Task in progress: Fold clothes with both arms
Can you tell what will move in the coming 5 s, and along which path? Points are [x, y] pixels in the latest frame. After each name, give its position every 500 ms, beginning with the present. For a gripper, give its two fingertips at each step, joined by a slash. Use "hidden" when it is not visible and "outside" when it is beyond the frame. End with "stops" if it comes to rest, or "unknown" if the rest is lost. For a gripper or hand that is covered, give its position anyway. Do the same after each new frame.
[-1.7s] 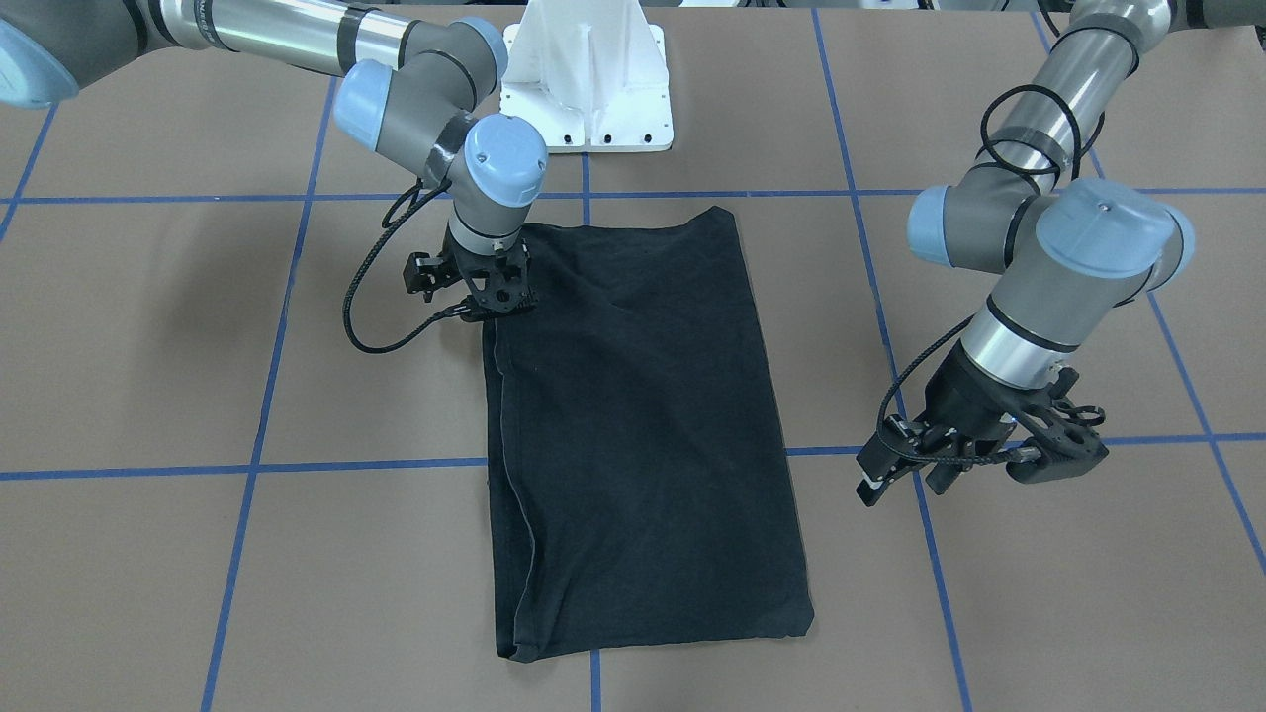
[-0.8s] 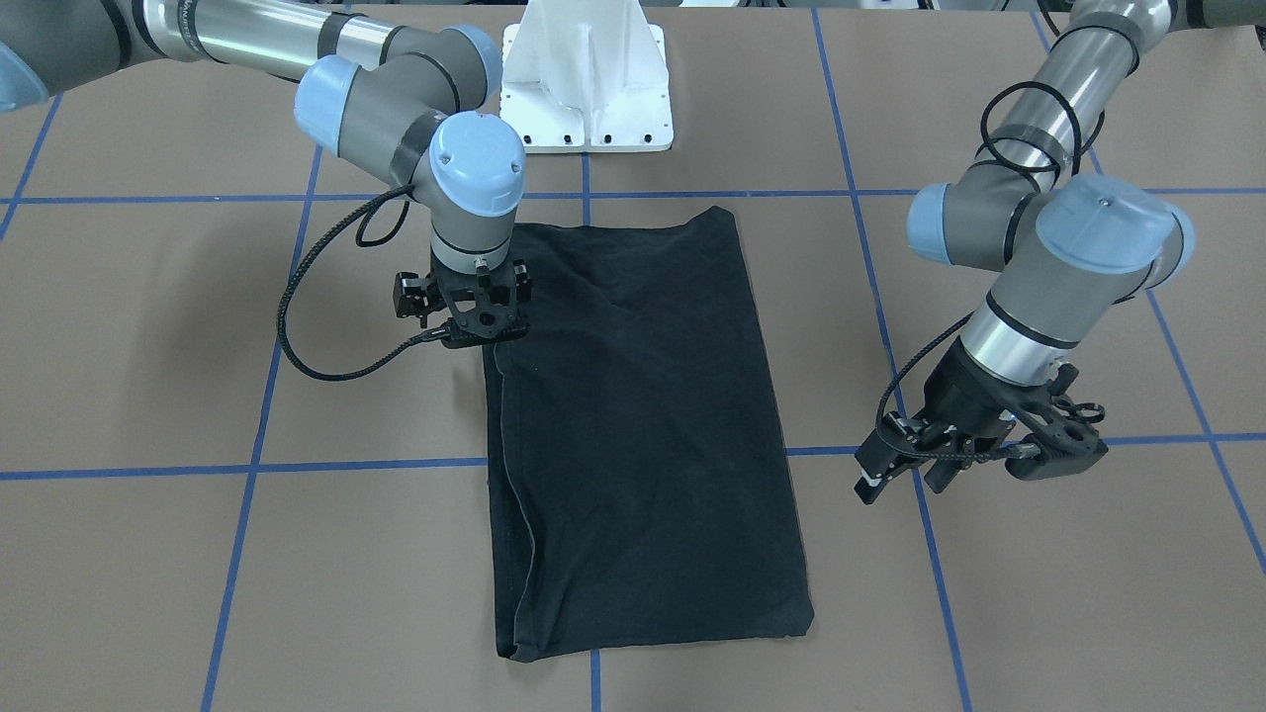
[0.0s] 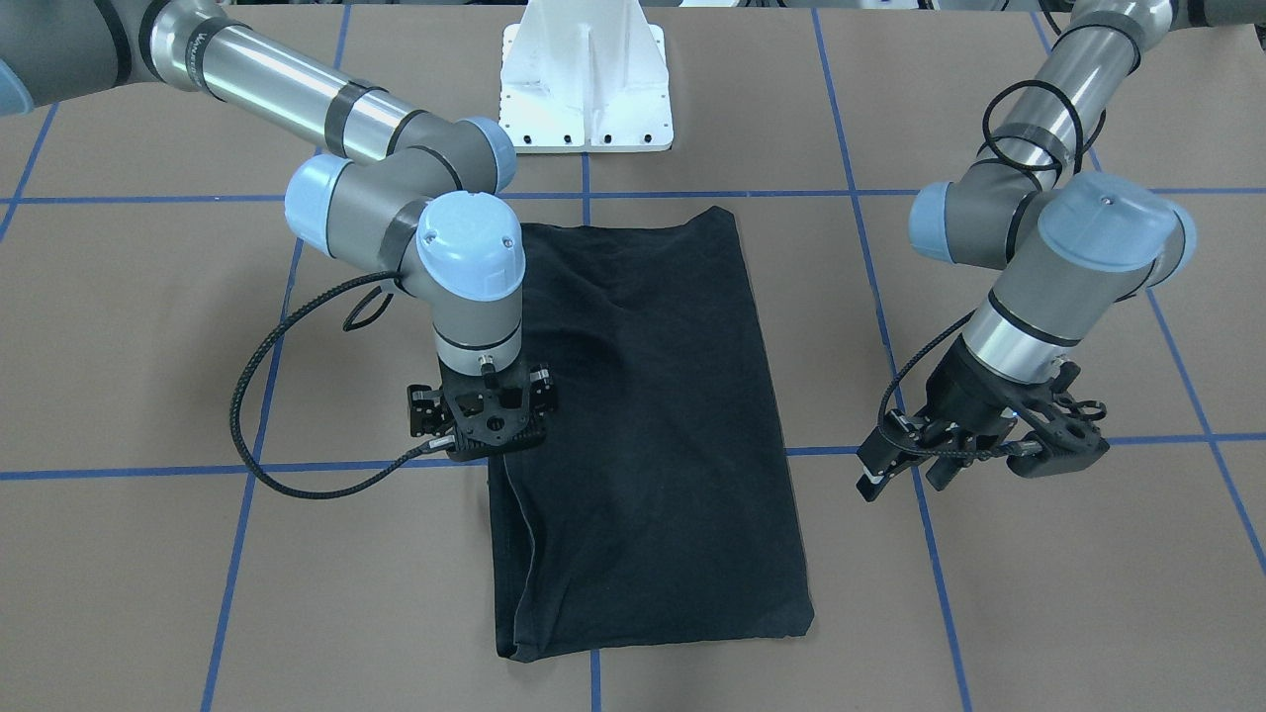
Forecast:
robot's left gripper: [931, 486]/[867, 495] [931, 485]/[868, 494] [931, 485]/[867, 494] [929, 486]/[864, 494] [925, 482]/[860, 490] [920, 472]/[853, 481] [871, 433]/[806, 437] [810, 338]/[753, 338] [808, 277]/[763, 278] [766, 244]/[724, 249] [741, 230]/[698, 236]
robot's right gripper: [525, 425]/[449, 440] [548, 488]/[470, 505] [550, 507]/[474, 522] [544, 508]/[469, 522] [515, 527]/[438, 541] [489, 540]/[409, 555] [506, 478]/[427, 495] [482, 384]/[405, 395] [474, 293]/[401, 303] [485, 264]/[413, 275] [479, 264]/[409, 274]

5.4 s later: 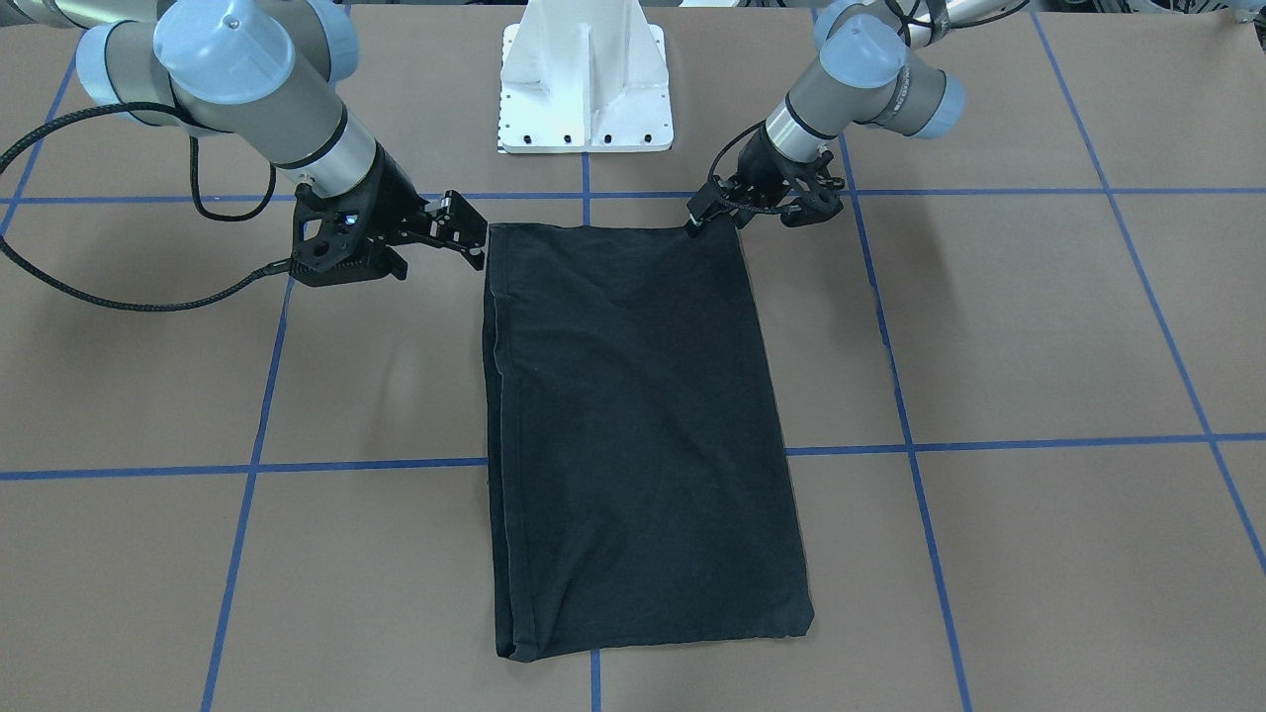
robot's left gripper: [732, 228]/[688, 235] [734, 231]/[691, 239] [731, 233]/[693, 240] [729, 232]/[693, 239] [714, 234]/[697, 237] [699, 222]/[697, 222] stops
robot's right gripper: [479, 263]/[409, 273] [480, 263]/[410, 273] [480, 263]/[410, 273] [480, 264]/[410, 274] [480, 264]/[410, 275] [492, 253]/[423, 262] [521, 233]/[456, 234] [535, 230]/[472, 229] [549, 249]/[487, 246] stops

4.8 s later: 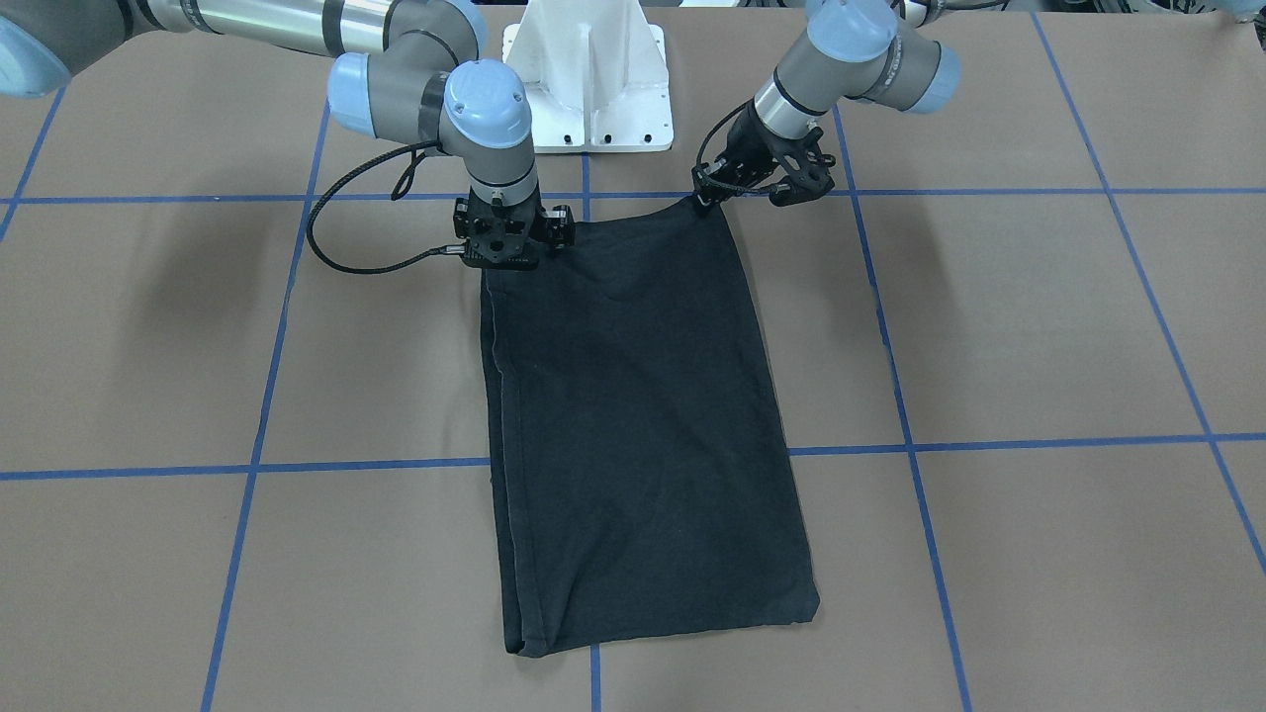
robot's right gripper: [551, 251]/[489, 248] [549, 249]/[487, 246] [547, 249]/[485, 246] [546, 249]/[488, 246] [536, 252]/[500, 250] [537, 252]/[503, 250] [522, 252]/[521, 252] [522, 251]/[521, 250] [522, 251]/[519, 251] [542, 251]/[497, 248] [541, 252]/[496, 249]

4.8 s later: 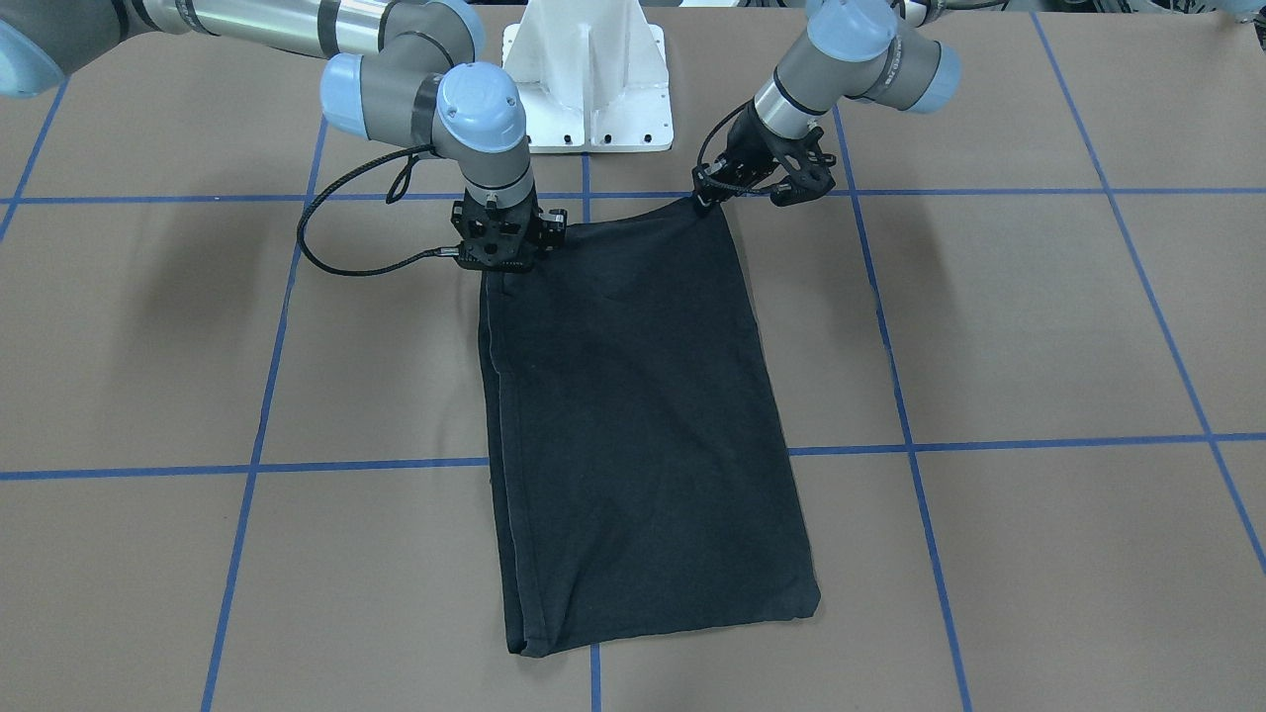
robot's right gripper: [541, 252]/[495, 249] [534, 253]/[504, 250] [521, 252]/[520, 252] [521, 252]/[520, 252] [536, 246]/[497, 245] [532, 244]/[471, 245] [531, 243]/[470, 244] [531, 243]/[472, 244] [525, 244]/[482, 245] [522, 245]/[488, 245] [513, 245]/[505, 245]

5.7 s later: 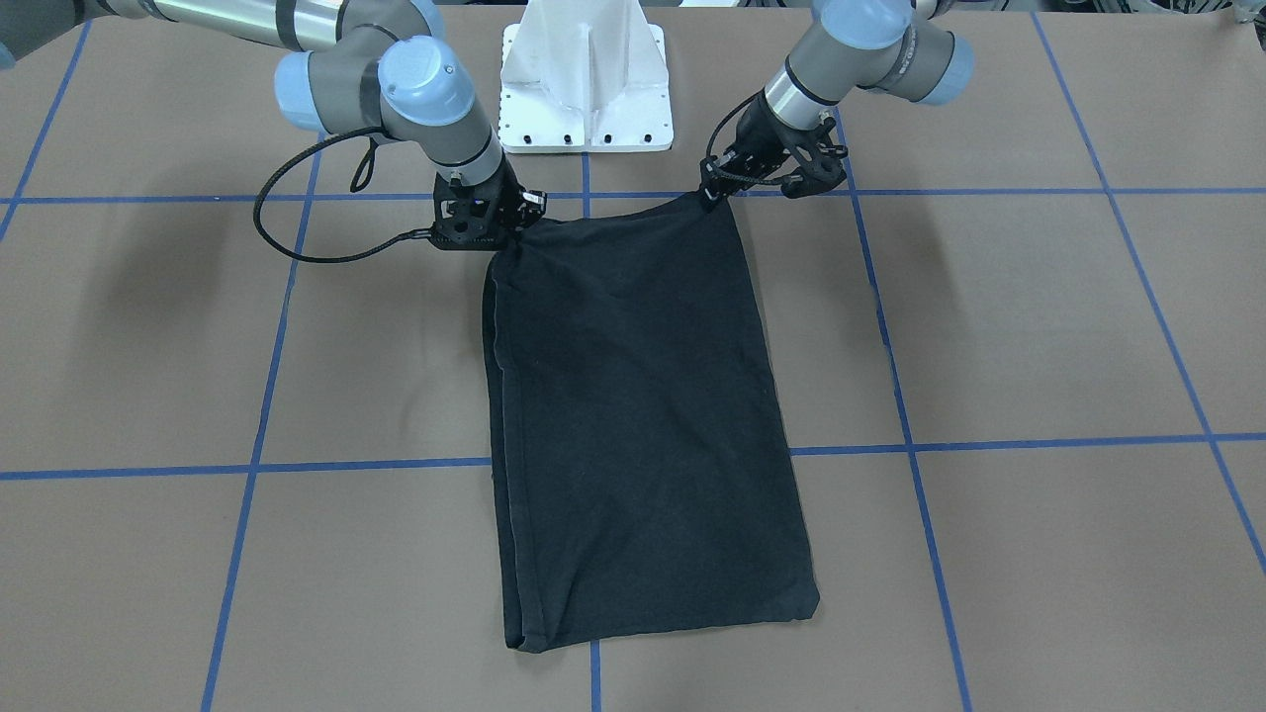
black garment: [641, 427] [630, 385] [619, 343] [619, 343] [622, 355] [625, 366] [626, 384] [627, 401] [630, 422] [634, 447] [639, 471]
robot's left gripper: [706, 210]/[703, 211] [708, 188]/[705, 188] [701, 150]/[699, 150] [697, 119]/[695, 119] [729, 158]/[726, 158] [743, 247]/[740, 247] [773, 328]/[770, 329] [761, 387]/[758, 388] [769, 425]/[766, 426] [777, 483]/[775, 485] [791, 518]/[788, 520]
robot's right gripper: [516, 234]/[514, 234] [493, 178]/[491, 178] [490, 144]/[489, 144] [482, 146]/[480, 145] [481, 175]/[479, 175] [488, 228]/[486, 228] [505, 313]/[503, 313] [513, 399]/[511, 399] [509, 437]/[507, 437] [494, 459]/[492, 459] [479, 477]/[477, 477]

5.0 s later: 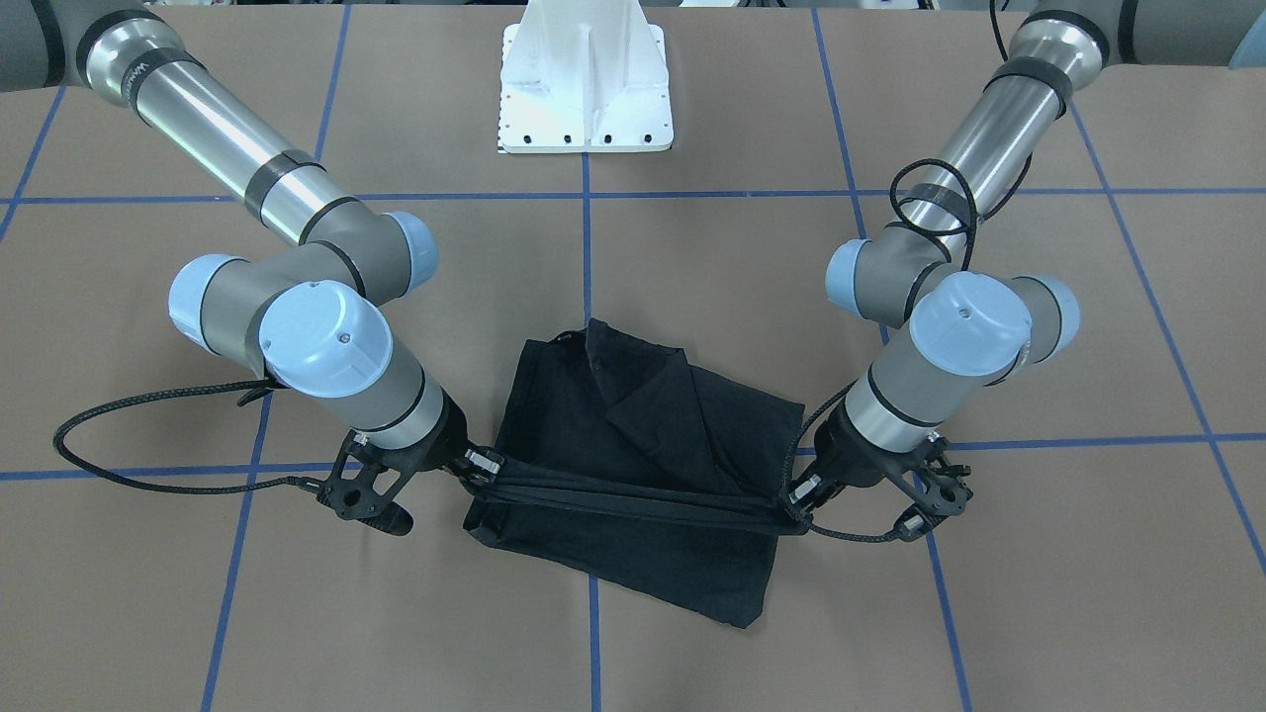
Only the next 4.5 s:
robot's left gripper: [792, 518]/[789, 520] [758, 536]/[755, 538] [761, 551]/[733, 569] [817, 557]/[761, 596] [877, 518]/[822, 545] [966, 469]/[912, 485] [990, 459]/[937, 473] stops
robot's right gripper: [479, 477]/[478, 476] [478, 480]/[475, 479] [482, 497]/[447, 482] [528, 477]/[460, 453] [619, 423]/[545, 415] [694, 375]/[618, 390] [721, 332]/[656, 356] [706, 356]/[651, 378] [705, 369]/[666, 385] [701, 370]/[665, 385]

